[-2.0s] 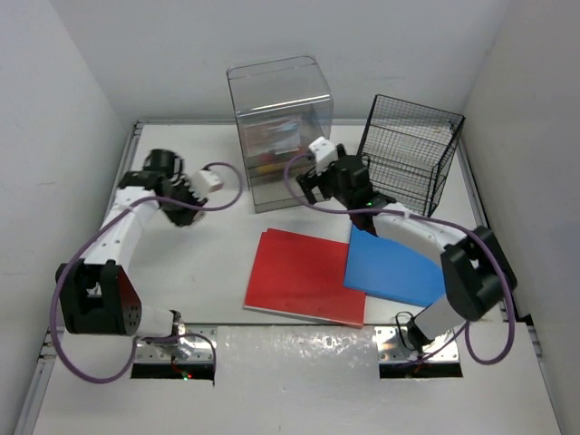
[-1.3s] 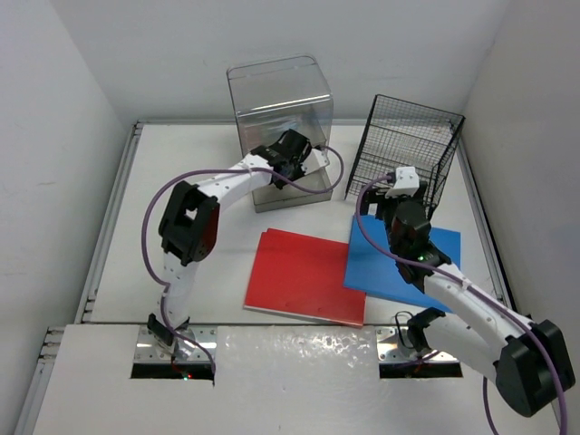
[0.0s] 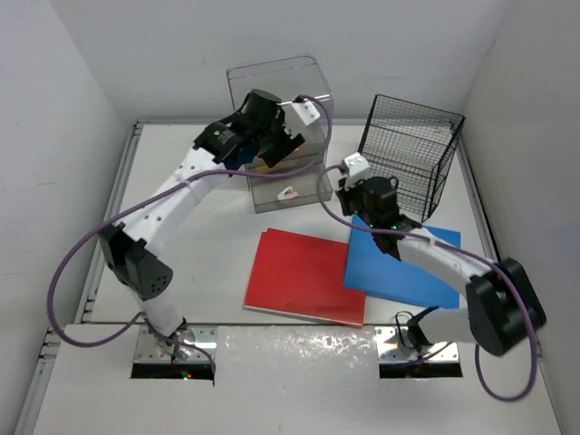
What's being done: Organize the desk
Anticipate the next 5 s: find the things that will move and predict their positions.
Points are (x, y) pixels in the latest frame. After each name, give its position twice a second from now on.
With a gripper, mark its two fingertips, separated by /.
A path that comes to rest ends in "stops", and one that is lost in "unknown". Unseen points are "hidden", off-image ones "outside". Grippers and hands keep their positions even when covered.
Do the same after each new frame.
clear plastic drawer: (290, 188) (290, 188) (288, 179) (286, 170) stops
red folder: (308, 276) (308, 276) (308, 276) (308, 276) (308, 276) (308, 276) (308, 276) (308, 276) (305, 275) (300, 272) (289, 262)
robot's left gripper: (267, 134)/(279, 151) (192, 134)/(208, 146) (181, 142)/(199, 153) (185, 148)/(201, 159) (199, 167)/(214, 179) (243, 223)/(249, 239) (255, 221)/(260, 237) (264, 221)/(269, 238) (265, 221)/(270, 237) (265, 221)/(270, 238) (262, 228)/(266, 245)
robot's right gripper: (335, 191)/(335, 191) (294, 216)/(294, 216) (290, 197)/(290, 197) (286, 182)/(286, 182) (283, 176)/(283, 176) (290, 190)/(305, 183) (341, 237)/(361, 236) (352, 283)/(371, 287) (349, 304)/(359, 309) (347, 302)/(349, 303) (342, 291)/(342, 291)

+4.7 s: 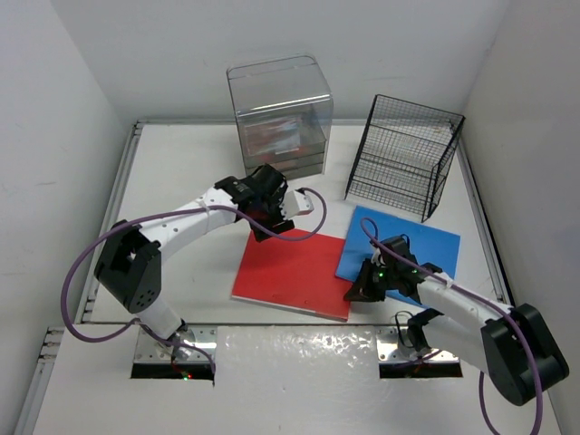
red folder: (296, 271) (284, 256) (278, 248) (275, 245) (269, 252) (274, 224) (279, 176) (298, 193) (292, 203) (292, 198) (306, 195)
blue folder: (399, 258) (393, 250) (390, 244) stops
robot's left gripper: (265, 221)/(270, 238) (273, 231)/(274, 258) (287, 262)/(283, 295) (298, 255)/(302, 283) (291, 262)/(291, 263) (293, 227)/(293, 228) (288, 165)/(289, 166) (306, 190)/(306, 192) (313, 203)/(314, 204) (313, 198)/(313, 199) (309, 191)/(310, 194)
robot's right gripper: (345, 298)/(345, 298) (335, 273)/(335, 273) (325, 258)/(325, 258) (324, 256)/(324, 256) (324, 248)/(327, 249) (364, 162)/(396, 160) (388, 164)/(417, 155) (364, 190)/(382, 159) (352, 190)/(363, 154) (340, 197)/(341, 177) (336, 194)/(336, 191)

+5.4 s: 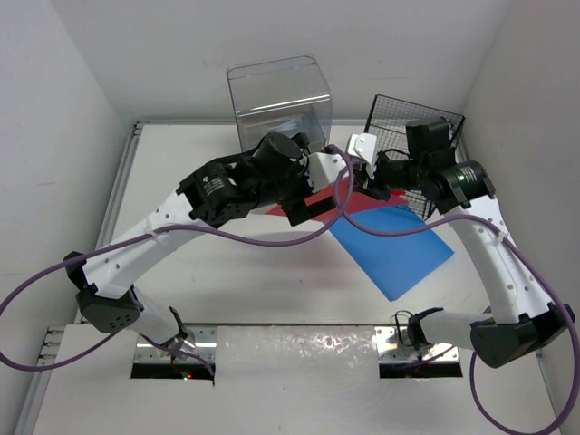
red folder: (331, 195) (368, 149) (402, 108) (418, 97) (418, 98) (417, 99) (421, 105) (421, 111) (419, 119) (419, 126) (419, 126)
robot's left gripper: (300, 167)/(316, 206) (260, 159)/(284, 195) (256, 171)/(278, 206) (257, 170)/(280, 205) (259, 171)/(281, 206) (260, 173)/(281, 207) (260, 175)/(281, 209) (260, 175)/(281, 209) (258, 174)/(279, 208) stops
robot's right gripper: (349, 186)/(350, 184) (375, 149)/(376, 146) (422, 117)/(425, 114) (437, 102)/(439, 99) (422, 101)/(423, 99) (422, 102)/(424, 99) (437, 108)/(438, 105) (429, 117)/(431, 115) (423, 115)/(426, 110) (431, 90)/(446, 73) (440, 82)/(460, 70)

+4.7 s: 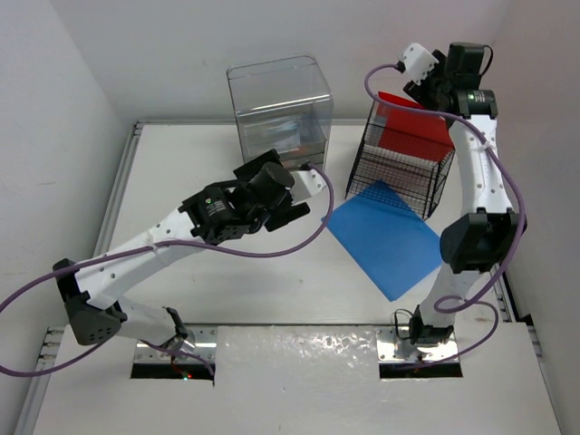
red folder: (419, 126) (420, 126) (420, 126) (423, 114) (423, 112) (423, 113) (424, 111) (422, 110) (417, 110) (414, 110) (411, 110)
robot's left gripper: (258, 173)/(278, 206) (256, 171)/(277, 203) (250, 177)/(271, 206) (240, 174)/(263, 202) (237, 172)/(260, 200) (237, 172)/(260, 200) (238, 172)/(260, 201) (239, 172)/(260, 201) (235, 174)/(256, 203) stops
robot's right gripper: (430, 94)/(446, 77) (452, 92)/(454, 92) (396, 168)/(396, 168) (417, 72)/(417, 72) (418, 81)/(418, 81) (412, 89)/(430, 88) (422, 83)/(450, 73) (420, 83)/(443, 67) (418, 82)/(419, 80) (411, 97)/(416, 92) (415, 101)/(416, 100)

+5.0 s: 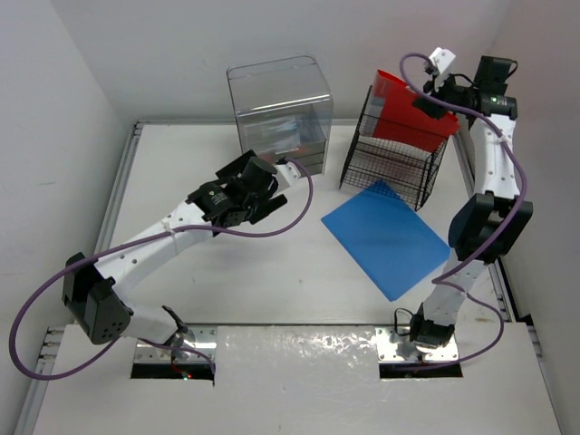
robot's left gripper: (234, 174)/(254, 203) (234, 174)/(254, 203) (237, 177)/(256, 205) (237, 177)/(256, 205) (237, 177)/(256, 206) (238, 177)/(257, 206) (236, 180)/(255, 209) (238, 186)/(256, 215) (238, 189)/(255, 217) (234, 192)/(250, 221) (234, 188)/(249, 217)
robot's right gripper: (415, 101)/(416, 100) (420, 103)/(422, 100) (416, 86)/(441, 72) (427, 65)/(457, 58) (430, 65)/(462, 57) (431, 68)/(465, 59) (450, 82)/(485, 76) (444, 127)/(474, 115) (436, 131)/(455, 121) (439, 117)/(445, 114) (433, 119)/(439, 116)

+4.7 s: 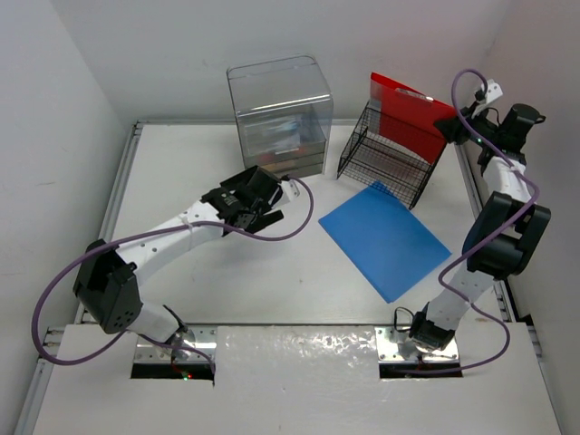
red folder: (411, 118) (413, 112) (415, 107) (417, 106) (418, 109) stops
robot's left gripper: (234, 189)/(249, 218) (235, 188)/(249, 218) (234, 188)/(248, 217) (235, 186)/(249, 215) (235, 185)/(250, 214) (235, 186)/(249, 216) (237, 186)/(252, 216) (262, 196)/(275, 226) (272, 214)/(285, 242) (274, 216)/(287, 245) (276, 219)/(289, 248)
robot's right gripper: (435, 121)/(440, 118) (426, 120)/(433, 117) (427, 117)/(427, 117) (428, 107)/(428, 107) (425, 120)/(439, 117) (445, 119)/(471, 119) (470, 141)/(504, 152) (435, 201)/(463, 218) (424, 239)/(444, 255) (405, 259)/(422, 276) (414, 254)/(426, 268)

